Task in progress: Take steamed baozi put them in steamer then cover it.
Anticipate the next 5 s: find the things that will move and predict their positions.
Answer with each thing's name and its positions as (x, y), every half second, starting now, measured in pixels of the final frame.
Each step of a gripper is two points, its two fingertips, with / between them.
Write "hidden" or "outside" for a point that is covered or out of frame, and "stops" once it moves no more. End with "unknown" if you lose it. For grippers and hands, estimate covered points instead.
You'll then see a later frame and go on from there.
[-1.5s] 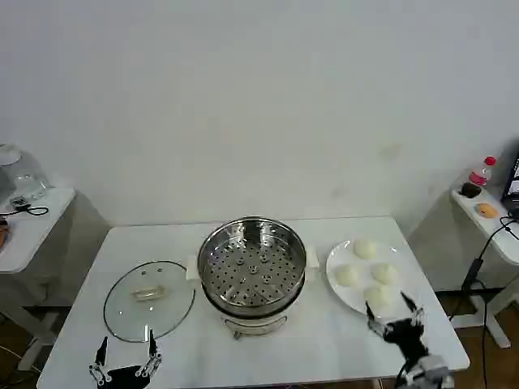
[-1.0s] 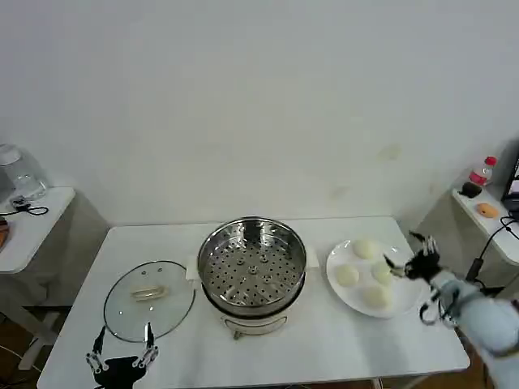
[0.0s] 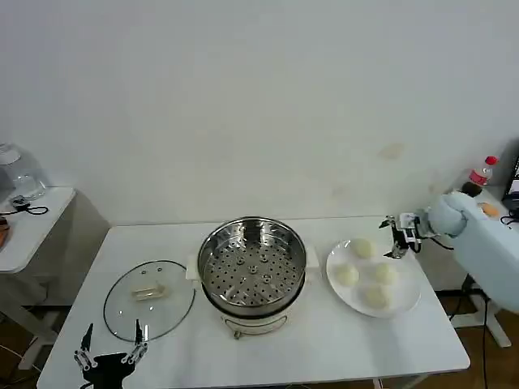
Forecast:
white baozi: (366, 249) (365, 248) (364, 247) (364, 244) (370, 230) (345, 192) (286, 191) (254, 225) (250, 238) stops
robot's left gripper: (97, 320)/(137, 316) (91, 320)/(132, 315) (91, 320)/(132, 315) (91, 320)/(132, 315) (94, 319)/(135, 314) (94, 317)/(135, 313) (92, 315)/(133, 310) (88, 315)/(129, 309) (86, 315)/(128, 309) (84, 315)/(127, 309) (94, 312)/(135, 307)
robot's right gripper: (379, 259)/(375, 236) (369, 258)/(365, 237) (365, 260)/(361, 238) (365, 257)/(362, 240) (368, 234)/(365, 216) (329, 192)/(322, 172) (269, 214)/(255, 195) (255, 247)/(236, 234) (258, 250)/(239, 240) (258, 248)/(234, 238) (275, 223)/(252, 206)

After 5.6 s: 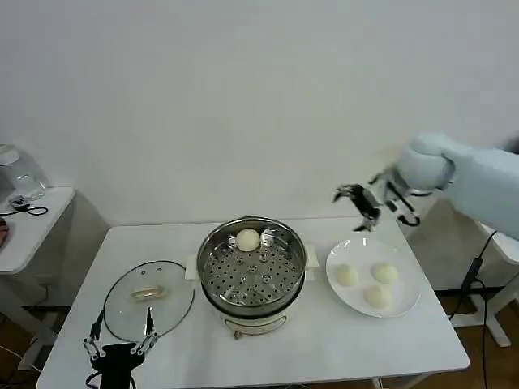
white baozi: (347, 275) (347, 275) (347, 275) (347, 275) (347, 274) (348, 266) (348, 232) (295, 218) (245, 236) (228, 254) (224, 264)
robot's left gripper: (107, 308)/(148, 305) (106, 307)/(147, 303) (102, 308)/(144, 305) (100, 310)/(141, 306) (99, 310)/(140, 306) (98, 309)/(140, 305) (99, 305)/(140, 302) (97, 300)/(138, 296) (85, 294)/(128, 289) (82, 291)/(125, 286) (81, 291)/(125, 285)
robot's right gripper: (364, 244)/(349, 219) (373, 273)/(363, 248) (358, 285)/(349, 261) (350, 291)/(342, 268) (348, 288)/(342, 268) (351, 277)/(345, 258) (345, 234)/(338, 213) (279, 232)/(272, 209) (235, 260)/(229, 238) (224, 277)/(219, 255) (227, 275)/(220, 249)

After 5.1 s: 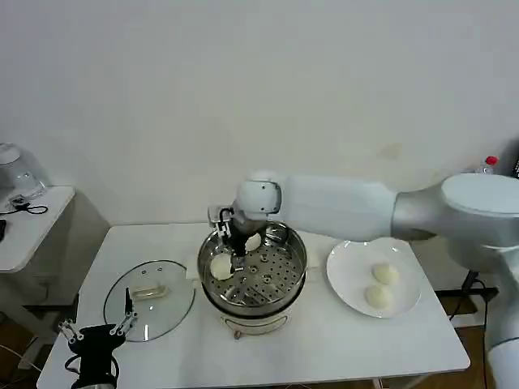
white baozi: (377, 297) (377, 297) (377, 297) (377, 297) (377, 297) (377, 296) (376, 295) (360, 247) (308, 222) (262, 247) (250, 275)
robot's left gripper: (83, 290)/(126, 285) (95, 289)/(136, 285) (97, 291)/(138, 287) (96, 295)/(138, 291) (94, 296)/(135, 292) (94, 296)/(135, 292) (94, 296)/(135, 292) (94, 297)/(134, 293) (92, 296)/(133, 292) (80, 297)/(123, 292) (77, 299)/(120, 293)
robot's right gripper: (232, 270)/(225, 243) (313, 250)/(302, 223) (375, 273)/(363, 246) (389, 308)/(377, 282) (389, 314)/(379, 289) (380, 310)/(372, 289) (380, 304)/(374, 287) (359, 251)/(353, 233) (298, 228)/(288, 209) (260, 268)/(244, 253) (257, 291)/(237, 278)

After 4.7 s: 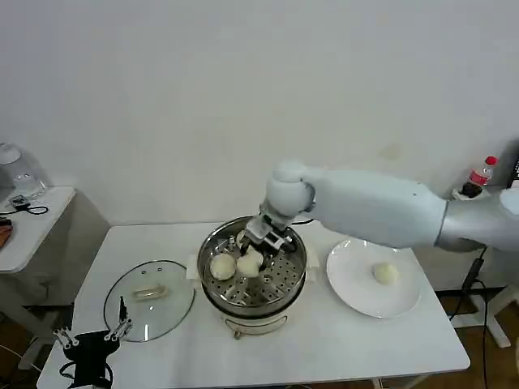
white baozi: (250, 264) (251, 283) (255, 287) stops
white baozi: (385, 273) (385, 273) (385, 273) (385, 273) (385, 273) (385, 273) (385, 273) (385, 273) (386, 272) (378, 244) (325, 210)
robot's left gripper: (78, 299)/(120, 293) (77, 299)/(120, 293) (77, 297)/(120, 292) (81, 294)/(123, 289) (91, 285)/(132, 281) (93, 284)/(134, 281) (89, 288)/(130, 284) (88, 289)/(129, 285) (88, 289)/(129, 286) (86, 288)/(127, 284) (86, 285)/(127, 281)
robot's right gripper: (255, 281)/(238, 267) (261, 295)/(240, 284) (267, 299)/(240, 286) (271, 265)/(248, 246) (342, 241)/(328, 217) (390, 261)/(382, 236) (392, 281)/(385, 257) (386, 285)/(380, 262) (384, 284)/(379, 267) (378, 256)/(374, 238) (319, 216)/(314, 196)

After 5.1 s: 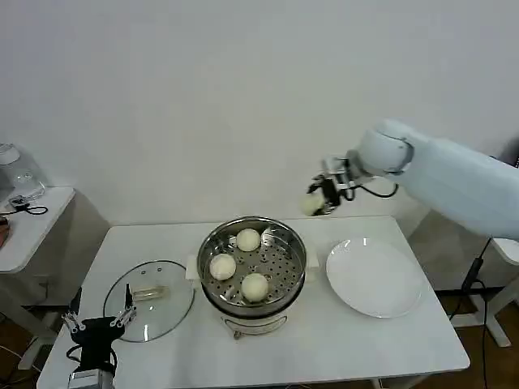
white baozi: (312, 203) (289, 230) (273, 252) (277, 257) stops
robot's left gripper: (85, 284)/(127, 281) (81, 282)/(123, 278) (80, 282)/(123, 277) (80, 282)/(122, 278) (80, 282)/(122, 277) (84, 283)/(125, 280) (91, 296)/(127, 300) (115, 301)/(135, 315) (133, 292)/(143, 309) (140, 276)/(147, 293) (146, 270)/(152, 287)
robot's right gripper: (304, 218)/(299, 198) (264, 253)/(259, 231) (272, 265)/(269, 245) (276, 272)/(272, 247) (271, 257)/(269, 231) (265, 225)/(273, 197) (306, 193)/(332, 173) (412, 227)/(447, 221) (441, 249)/(480, 247) (448, 266)/(488, 265) (455, 273)/(496, 274)

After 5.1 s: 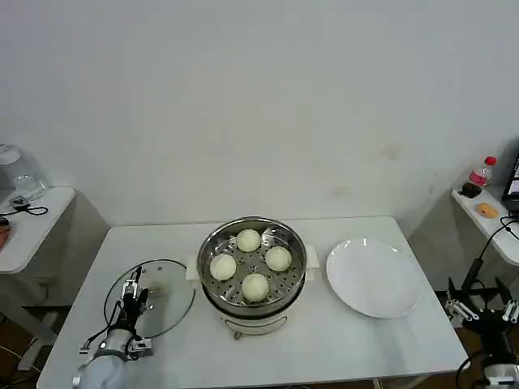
round glass lid: (149, 299) (147, 297) (139, 292) (120, 280) (117, 261) (159, 249) (204, 247) (239, 251) (252, 257) (252, 260) (253, 263)
robot's left gripper: (146, 269)/(152, 286) (149, 275)/(149, 275) (146, 271)/(146, 271) (119, 259)/(119, 259) (115, 233)/(115, 233) (155, 221)/(155, 221) (205, 217)/(205, 217) (241, 223)/(241, 223) (254, 228)/(254, 228) (258, 233)/(258, 233) (258, 224)/(260, 245)
robot's right gripper: (455, 274)/(496, 275) (457, 276)/(499, 276) (452, 274)/(494, 275) (437, 275)/(476, 273) (413, 280)/(450, 276) (390, 285)/(425, 280) (380, 290)/(413, 285) (377, 290)/(410, 284) (376, 293)/(408, 287) stops

